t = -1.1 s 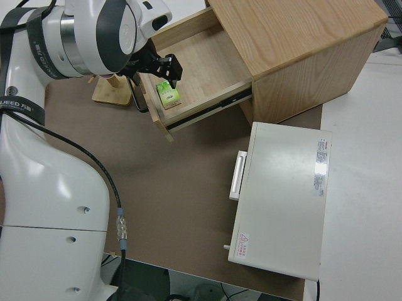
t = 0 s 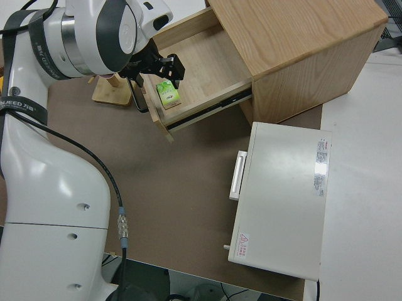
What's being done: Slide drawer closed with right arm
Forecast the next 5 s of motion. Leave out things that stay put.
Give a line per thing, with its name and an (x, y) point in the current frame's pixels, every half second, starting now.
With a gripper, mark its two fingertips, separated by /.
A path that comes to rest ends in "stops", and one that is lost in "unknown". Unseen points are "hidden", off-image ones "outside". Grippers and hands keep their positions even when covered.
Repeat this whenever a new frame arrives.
wooden drawer with black handle: (192, 73) (192, 73) (192, 73) (192, 73) (192, 73) (192, 73) (192, 73) (195, 71) (203, 68) (212, 64) (223, 59)
small green box: (168, 93) (168, 93) (168, 93) (168, 93) (168, 93) (168, 93) (168, 93) (171, 92) (180, 88) (189, 85) (200, 80)
black robot gripper: (176, 88)/(141, 86) (169, 89)/(146, 88) (163, 91)/(151, 90) (152, 93)/(148, 92) (121, 95)/(118, 94) (110, 99)/(107, 98) (115, 106)/(112, 106) (128, 110)/(124, 112) (141, 106)/(138, 107) (155, 102)/(151, 103) (168, 97)/(165, 99)

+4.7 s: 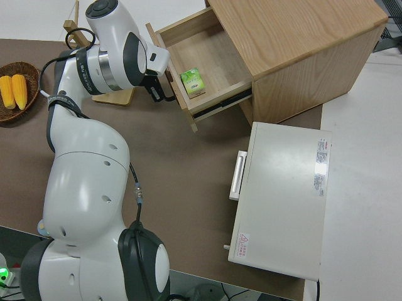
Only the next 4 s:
wooden drawer with black handle: (216, 62) (229, 56) (242, 51) (255, 45) (269, 39) (273, 38) stops
small green box: (193, 83) (206, 77) (220, 71) (229, 66) hidden hidden hidden hidden hidden
black robot gripper: (161, 100)/(157, 102) (175, 95)/(171, 97) (189, 90)/(185, 92) (203, 86)/(200, 88) (218, 84)/(215, 86) (210, 81)/(206, 83) (193, 78)/(189, 81) (169, 82)/(166, 84) (146, 86)/(143, 86)

